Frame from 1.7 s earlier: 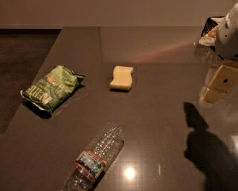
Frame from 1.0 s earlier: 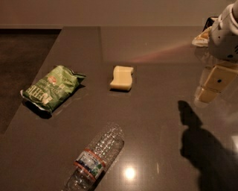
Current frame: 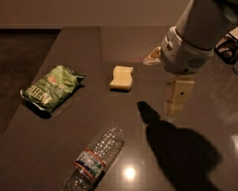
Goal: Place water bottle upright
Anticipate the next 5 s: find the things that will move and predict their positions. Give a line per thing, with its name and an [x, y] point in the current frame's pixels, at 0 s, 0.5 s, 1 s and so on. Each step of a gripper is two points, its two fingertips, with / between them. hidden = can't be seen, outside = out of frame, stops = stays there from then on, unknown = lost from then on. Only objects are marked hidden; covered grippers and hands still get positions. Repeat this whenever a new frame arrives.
clear plastic water bottle: [94, 158] [94, 158] [94, 158] [94, 158] [94, 158] [94, 158] [94, 158] [92, 158] [92, 153] [96, 142] [97, 126]
robot gripper: [144, 63]/[171, 119] [118, 76]/[152, 130] [102, 84]/[140, 138] [91, 91]/[132, 145] [76, 103]/[122, 155] [67, 118]/[118, 169] [66, 132]/[113, 178] [71, 147]/[104, 181] [79, 147]/[98, 172] [83, 134]/[98, 159] [85, 116]/[96, 143]

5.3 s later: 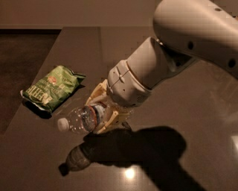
clear plastic water bottle: [97, 117] [99, 107] [101, 101] [103, 98] [107, 98] [111, 98] [115, 93] [117, 97] [118, 102] [118, 102] [118, 99]
robot gripper: [86, 106]/[94, 133] [88, 96]/[93, 123] [92, 90]/[93, 116] [96, 85]/[93, 110] [102, 84]/[96, 109] [110, 84]/[99, 108] [117, 81]/[103, 101] [119, 84]/[104, 103] [119, 88]/[104, 107] [119, 88]/[105, 108] [118, 84]/[104, 106]

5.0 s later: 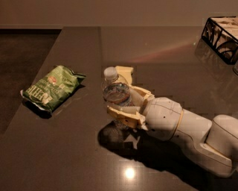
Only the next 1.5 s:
clear plastic water bottle: [118, 99] [116, 101] [91, 106] [67, 109]
robot gripper: [118, 84]/[104, 106] [129, 81]/[101, 117] [136, 80]/[101, 126] [139, 80]/[102, 132]

